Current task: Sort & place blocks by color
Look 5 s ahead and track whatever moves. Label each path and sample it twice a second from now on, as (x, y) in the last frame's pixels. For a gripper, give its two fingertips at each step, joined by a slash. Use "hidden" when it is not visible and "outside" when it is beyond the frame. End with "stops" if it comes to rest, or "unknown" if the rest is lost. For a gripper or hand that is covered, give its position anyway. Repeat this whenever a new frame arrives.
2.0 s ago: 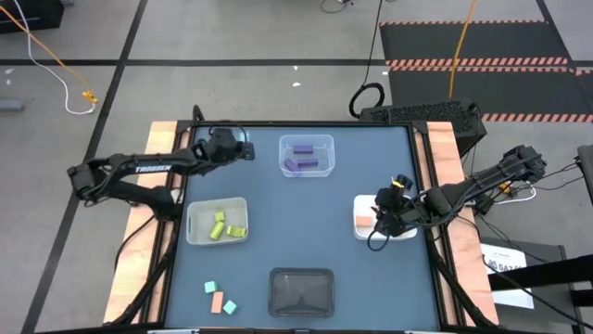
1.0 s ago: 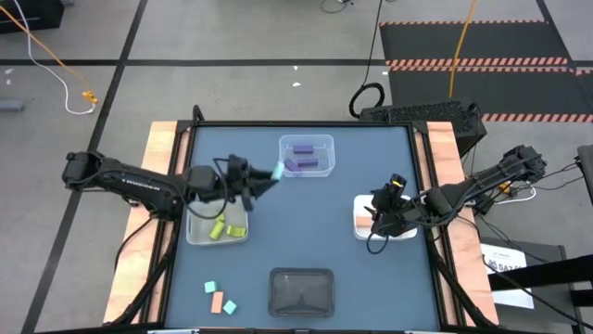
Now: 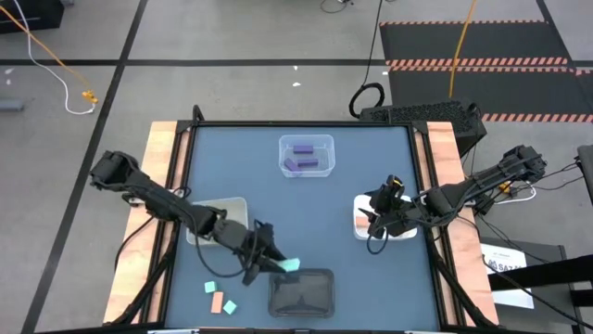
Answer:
long teal block: (289, 265) (298, 280) (303, 291) stops
teal cube: (210, 287) (210, 287) (210, 287) (210, 287) hidden hidden hidden hidden hidden hidden (275, 232)
robot's left gripper: (287, 263)/(285, 272) (297, 278)/(295, 287) (296, 276)/(294, 289) (263, 282)/(268, 290) (219, 284)/(231, 283) (200, 291)/(215, 289) (206, 284)/(220, 284) (210, 285)/(221, 287) (213, 287)/(224, 289) (226, 276)/(234, 279) (262, 240)/(269, 242)

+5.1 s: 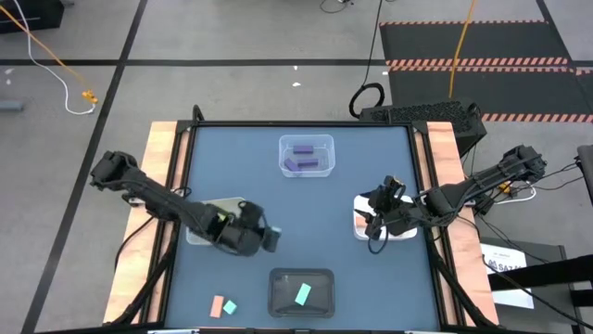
teal cube: (275, 232) (299, 213) (302, 221) (296, 250) (296, 276) (297, 276) (278, 290) stops
robot's left gripper: (272, 232)/(279, 235) (306, 206)/(309, 215) (308, 214)/(310, 225) (300, 249)/(300, 259) (299, 275)/(299, 283) (299, 277)/(300, 284) (303, 278)/(304, 288) (263, 278)/(271, 283) (227, 298)/(240, 301) (223, 302)/(237, 306) (226, 306)/(239, 311)

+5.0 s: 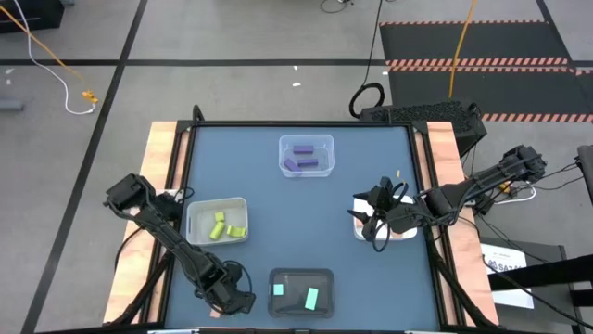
teal cube: hidden hidden (244, 296) (276, 252) (302, 221) (303, 242) (304, 263) (297, 276) (293, 284) (298, 304) (298, 304)
robot's left gripper: (226, 306)/(239, 311) (228, 306)/(235, 309) (242, 293)/(249, 296) (279, 234)/(283, 237) (304, 210)/(304, 221) (304, 220)/(304, 231) (306, 255)/(305, 265) (297, 275)/(295, 284) (295, 279)/(292, 289) (298, 272)/(294, 289) (271, 266)/(278, 275)

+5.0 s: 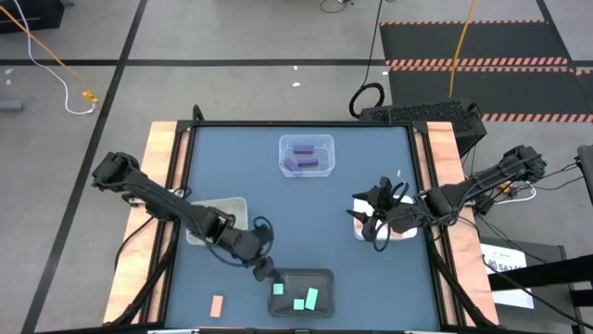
flat salmon block: (217, 306) (217, 306) hidden hidden hidden (257, 272) (298, 220) (308, 192) (308, 174) (308, 170) (308, 167)
robot's left gripper: (271, 266)/(278, 275) (218, 291)/(234, 292) (208, 303)/(225, 304) (210, 306)/(226, 308) (219, 307)/(226, 310) (255, 269)/(260, 272) (298, 218)/(300, 225) (313, 188)/(314, 197) (307, 167)/(311, 174) stops
robot's right gripper: (347, 210)/(352, 196) (346, 210)/(352, 196) (346, 210)/(352, 196) (346, 210)/(351, 196) (346, 210)/(351, 196) (346, 210)/(351, 197) (346, 210)/(351, 197) (341, 206)/(346, 193) (316, 193)/(323, 177) (308, 180)/(316, 165) (309, 170)/(312, 164)

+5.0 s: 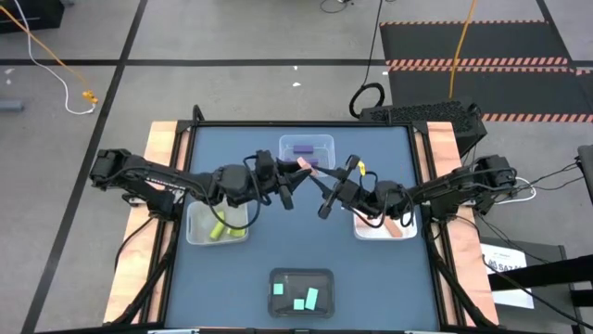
flat salmon block: (308, 167) (310, 162) (340, 145) (349, 180) (378, 209) (388, 218) (389, 232) stops
robot's left gripper: (307, 165)/(311, 171) (305, 162)/(312, 173) (303, 165)/(311, 176) (301, 169)/(309, 180) (298, 172)/(307, 184) (298, 174)/(306, 188) (283, 176)/(289, 190) (245, 168)/(251, 182) (244, 180)/(247, 193) (246, 185)/(247, 200) (246, 186)/(247, 201)
robot's right gripper: (309, 170)/(312, 164) (313, 163)/(314, 161) (342, 149)/(344, 147) (347, 186)/(348, 183) (379, 216)/(379, 214) (385, 220)/(387, 217) (385, 223)/(388, 214) (380, 205)/(385, 195) (362, 210)/(363, 199) (354, 220)/(351, 209) (357, 221)/(353, 210)

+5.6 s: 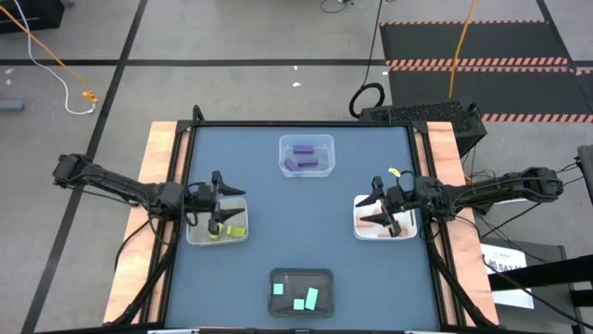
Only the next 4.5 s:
robot's left gripper: (246, 194)/(245, 210) (249, 195)/(250, 211) (246, 187)/(247, 202) (246, 187)/(248, 201) (246, 186)/(248, 201) (233, 165)/(236, 179) (203, 130)/(211, 139) (173, 117)/(185, 121) (154, 113)/(167, 115) (155, 113)/(168, 115)
robot's right gripper: (360, 220)/(356, 209) (360, 221)/(356, 210) (360, 221)/(356, 210) (360, 221)/(356, 210) (361, 221)/(357, 209) (378, 208)/(373, 195) (390, 181)/(389, 168) (405, 156)/(408, 144) (408, 145)/(414, 134) (409, 142)/(415, 132)

